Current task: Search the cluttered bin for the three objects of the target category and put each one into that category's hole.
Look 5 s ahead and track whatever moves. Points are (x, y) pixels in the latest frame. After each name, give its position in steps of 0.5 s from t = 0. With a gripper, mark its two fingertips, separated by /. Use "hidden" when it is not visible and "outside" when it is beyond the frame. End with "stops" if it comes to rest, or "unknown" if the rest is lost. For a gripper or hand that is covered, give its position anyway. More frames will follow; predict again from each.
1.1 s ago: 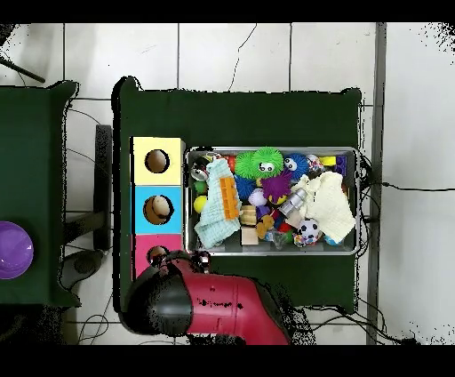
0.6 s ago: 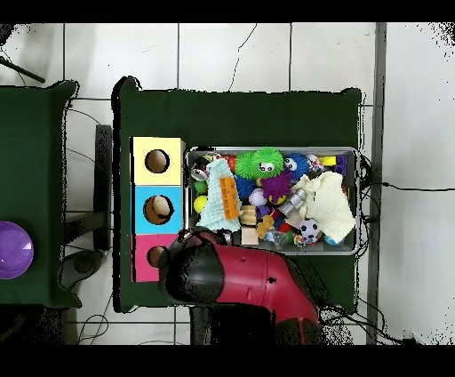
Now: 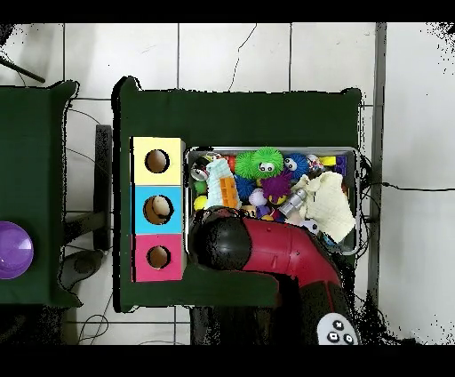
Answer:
gripper: (217, 213)/(233, 212) (226, 204)/(242, 203) (240, 195)/(255, 194) (252, 183)/(268, 183) (271, 175)/(286, 174) (282, 174)/(297, 174) (289, 174)/(303, 174) (295, 173)/(308, 173) (295, 168)/(308, 168) (300, 164)/(313, 163) (305, 157)/(318, 156)

